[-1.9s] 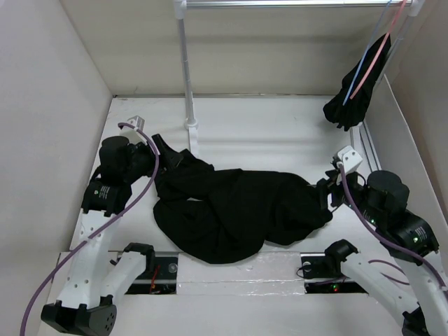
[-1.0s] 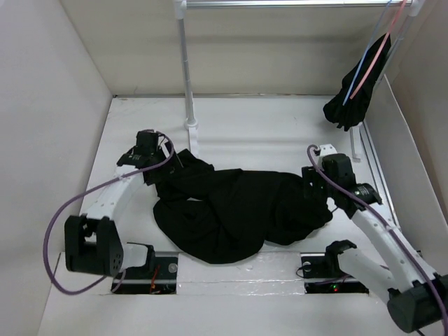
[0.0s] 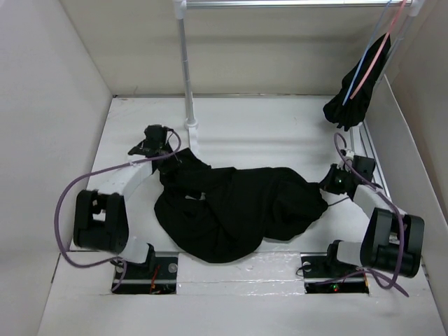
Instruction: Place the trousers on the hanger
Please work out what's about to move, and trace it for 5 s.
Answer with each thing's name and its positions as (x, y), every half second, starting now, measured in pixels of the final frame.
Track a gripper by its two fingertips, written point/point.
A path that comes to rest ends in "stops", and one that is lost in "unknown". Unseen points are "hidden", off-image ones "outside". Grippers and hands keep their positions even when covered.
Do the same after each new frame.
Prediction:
black trousers: (232, 206) (205, 178) (198, 183) (202, 176) (226, 165) (217, 208) (217, 205) stops
robot's left gripper: (177, 167)/(178, 167) (156, 130)/(158, 129) (159, 149)/(161, 148) (144, 126)/(146, 125) (95, 120)/(99, 117) (132, 149)/(157, 138) (128, 165)/(147, 150) (124, 135)/(137, 127) (128, 140)/(129, 140) (110, 108)/(111, 107) (112, 133)/(113, 132)
robot's right gripper: (318, 185)/(318, 185) (302, 183)/(316, 185) (270, 185)/(280, 184) (288, 157)/(288, 157) (357, 153)/(357, 153) (339, 180)/(339, 180) (334, 180)/(334, 180) (324, 186)/(324, 186) (323, 183)/(323, 183) (333, 172)/(333, 172) (334, 204)/(335, 204)

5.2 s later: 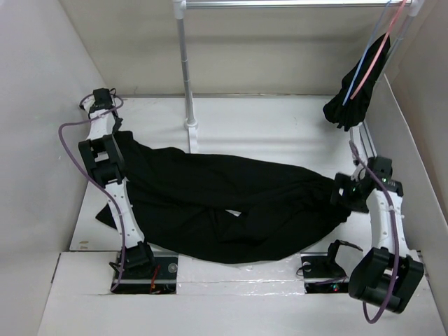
black trousers: (218, 202) (218, 202) (218, 202) (223, 200) (233, 196) (235, 195) (238, 192) (238, 192) (238, 192) (238, 193) (235, 195)
robot's left gripper: (115, 132)/(116, 131) (120, 135)/(121, 134) (120, 131)/(121, 130) (123, 135)/(124, 134) (112, 121)/(113, 120) (103, 134)/(104, 133) (109, 138)/(120, 124) (112, 169)/(120, 157) (119, 169)/(123, 162) (120, 168)/(120, 167) (96, 139)/(97, 137)
robot's right gripper: (328, 203)/(346, 209) (322, 166)/(335, 170) (318, 167)/(335, 173) (326, 181)/(328, 182) (348, 149)/(348, 149) (351, 154)/(351, 154) (342, 143)/(355, 150) (296, 159)/(296, 159) (288, 176)/(290, 175) (291, 177)/(293, 175) (286, 176)/(289, 175)

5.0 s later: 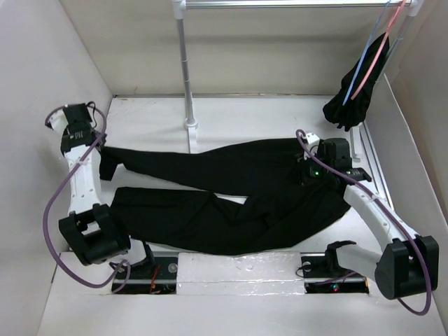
black trousers: (234, 195) (234, 197) (234, 197) (234, 197) (234, 197) (234, 195) (234, 194) (235, 191) (242, 186) stops
robot's left gripper: (96, 146)/(97, 145) (107, 185)/(108, 184) (94, 175)/(106, 155) (102, 179)/(109, 166) (103, 173)/(111, 162) (106, 155)/(107, 154) (116, 143)/(117, 142) (123, 137)/(124, 136) (121, 130)/(125, 127) (113, 150)/(128, 132) (117, 173)/(121, 162)
robot's right gripper: (286, 176)/(289, 175) (292, 176)/(294, 175) (290, 176)/(292, 175) (288, 175)/(291, 174) (287, 183)/(290, 182) (313, 158)/(323, 159) (337, 145)/(350, 151) (337, 149)/(337, 149) (358, 138)/(362, 141) (326, 136)/(326, 136) (287, 168)/(287, 168)

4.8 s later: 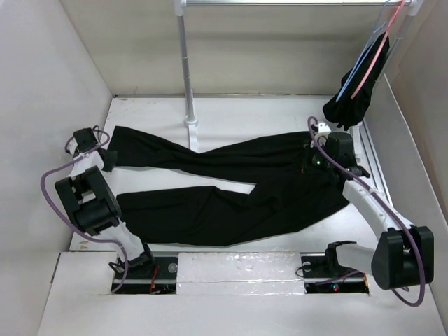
black trousers: (242, 186) (242, 186) (240, 187) (238, 188) (238, 188) (237, 187) (237, 186) (237, 186) (237, 186) (235, 186) (229, 184)
robot's left gripper: (114, 164)/(116, 160) (117, 160)/(117, 158) (107, 147)/(108, 146) (97, 175)/(109, 157) (107, 149)/(120, 135) (118, 141)/(123, 135) (117, 141)/(121, 136) (130, 209)/(133, 201) (125, 207)/(127, 193) (125, 203)/(125, 199) (111, 189)/(112, 187)
robot's right gripper: (291, 160)/(291, 160) (285, 174)/(286, 174) (283, 179)/(285, 178) (285, 177)/(289, 175) (282, 179)/(282, 179) (275, 182)/(275, 182) (260, 185)/(260, 185) (266, 192)/(266, 192) (269, 196)/(269, 196) stops

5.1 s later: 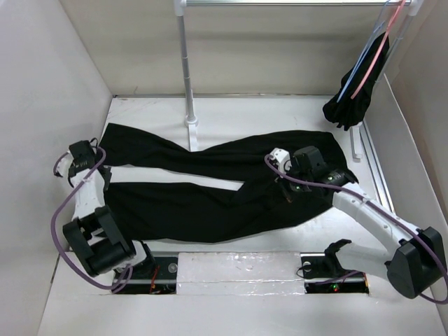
black trousers: (227, 183) (224, 181) (224, 181) (224, 181) (224, 181) (226, 181) (227, 180) (227, 180) (227, 179) (227, 175) (227, 169)
robot's left gripper: (107, 183)/(107, 182) (101, 186)/(108, 172) (170, 130)/(172, 129) (181, 172)/(182, 172) (180, 170)/(181, 169) (172, 176)/(179, 173) (169, 183)/(174, 180) (118, 209)/(120, 200) (112, 226)/(113, 211) (111, 212)/(113, 203) (101, 196)/(108, 180)
robot's right gripper: (274, 194)/(274, 194) (299, 181)/(309, 178) (340, 190)/(351, 196) (339, 191)/(347, 199) (340, 184)/(351, 193) (345, 188)/(351, 195) (356, 188)/(356, 188) (351, 184)/(351, 184) (344, 179)/(344, 179) (350, 179)/(350, 179) (353, 180)/(353, 180)

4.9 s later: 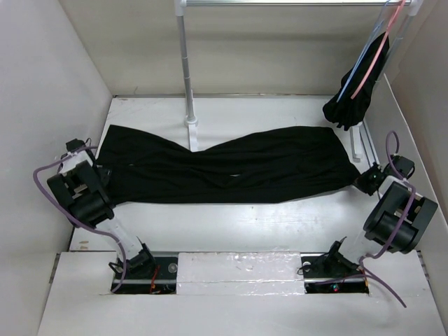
black trousers: (227, 169) (227, 169) (227, 169) (231, 171) (227, 169) (223, 162) (221, 149) (224, 149) (224, 149) (224, 149) (233, 152)
robot's left gripper: (106, 197)/(110, 185) (98, 207)/(102, 192) (110, 217)/(112, 206) (101, 187)/(102, 186) (93, 162)/(94, 160) (100, 143)/(100, 142) (104, 124)/(105, 122) (97, 128)/(107, 110) (117, 154)/(127, 137) (121, 177)/(130, 159) (120, 171)/(128, 153)
robot's right gripper: (351, 181)/(351, 181) (351, 180)/(351, 180) (353, 178)/(353, 178) (356, 187)/(356, 187) (367, 187)/(367, 187) (362, 167)/(362, 167) (354, 140)/(354, 140) (334, 127)/(348, 136) (336, 155)/(342, 160) (329, 149)/(332, 153) (344, 159)/(344, 159)

